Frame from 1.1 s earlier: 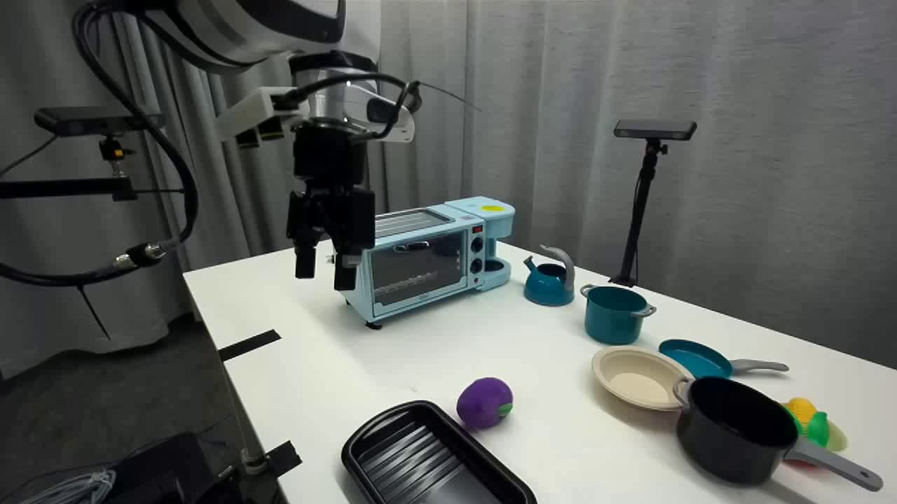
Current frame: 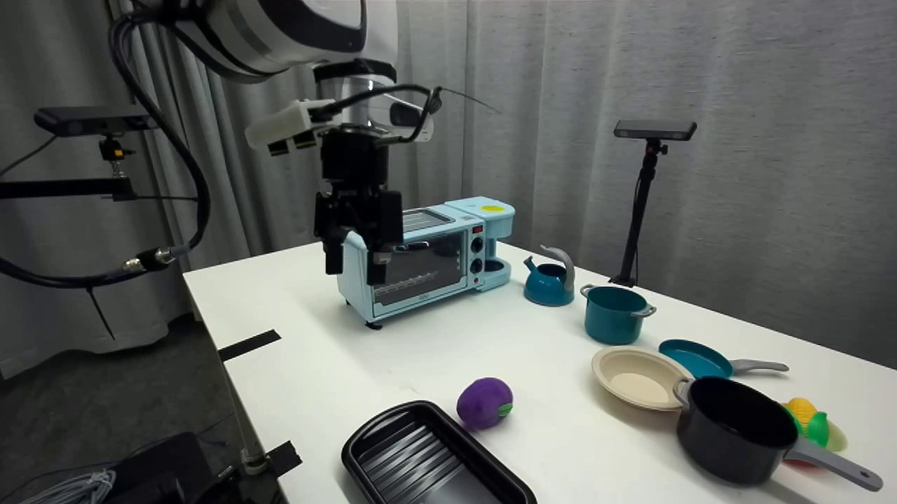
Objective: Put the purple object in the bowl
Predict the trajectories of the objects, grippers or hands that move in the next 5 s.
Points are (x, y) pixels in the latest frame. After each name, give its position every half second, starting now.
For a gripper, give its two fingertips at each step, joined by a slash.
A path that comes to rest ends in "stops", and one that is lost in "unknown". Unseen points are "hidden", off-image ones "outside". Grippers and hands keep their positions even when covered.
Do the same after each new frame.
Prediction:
purple plush eggplant: (485, 403) (485, 403) (485, 403) (484, 403) (483, 401) (501, 364) (559, 291) (616, 269) (623, 298) (623, 328) (640, 345)
black robot gripper: (334, 272)/(376, 283) (384, 299)/(427, 315) (435, 327)/(479, 348) (469, 355)/(511, 378) (473, 381)/(506, 405) (495, 355)/(522, 374) (557, 286)/(583, 300) (612, 264)/(639, 279) (619, 291)/(642, 309) (619, 321)/(643, 339) (636, 336)/(665, 355)

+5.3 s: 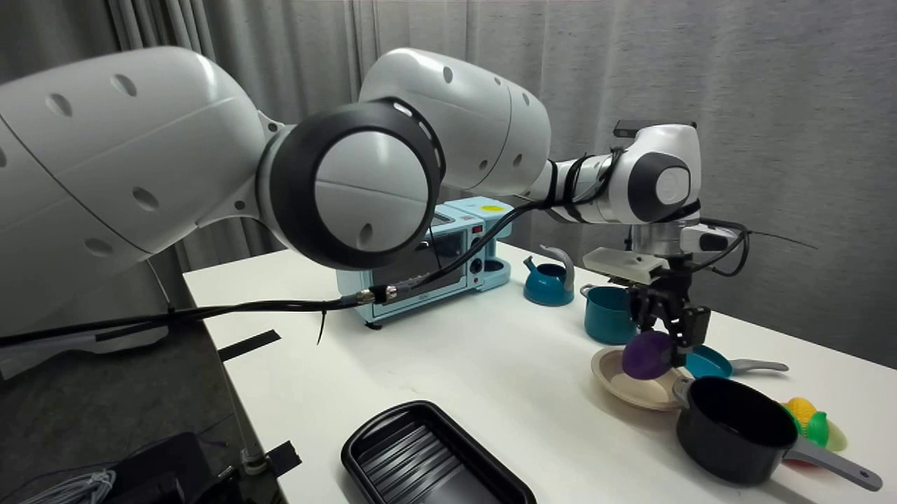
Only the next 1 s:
purple plush eggplant: (649, 354) (660, 379) (660, 379)
black robot gripper: (645, 344)/(677, 364) (665, 300)/(716, 319) (678, 259)/(734, 276)

